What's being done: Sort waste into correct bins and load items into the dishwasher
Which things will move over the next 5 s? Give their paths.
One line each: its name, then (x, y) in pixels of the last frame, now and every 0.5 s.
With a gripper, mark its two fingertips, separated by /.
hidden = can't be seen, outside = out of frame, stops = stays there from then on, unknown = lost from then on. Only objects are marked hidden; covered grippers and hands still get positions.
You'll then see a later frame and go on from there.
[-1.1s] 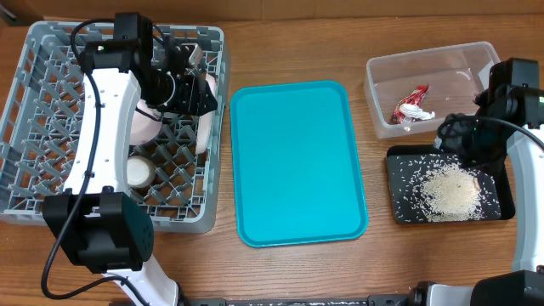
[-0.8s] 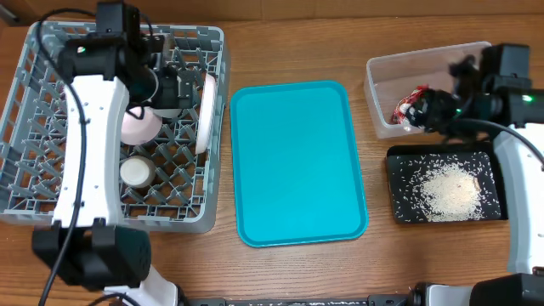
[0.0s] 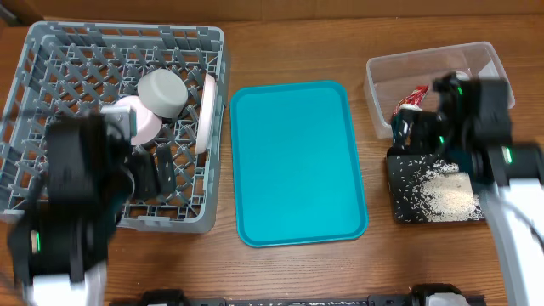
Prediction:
robot's left gripper: (114, 162)/(168, 157) (116, 189)/(171, 184) (117, 189)/(171, 184) (117, 189)/(171, 185) (117, 189)/(171, 185) (117, 189)/(171, 185) (117, 189)/(171, 185) (117, 188)/(171, 184) (134, 178)/(182, 173) (143, 176)/(188, 173) (151, 181)/(194, 179)
robot's right gripper: (394, 123)/(440, 128) (403, 160)/(450, 166) (399, 163)/(445, 169) (413, 150)/(464, 149) (405, 165)/(455, 161) (390, 174)/(435, 169) stops

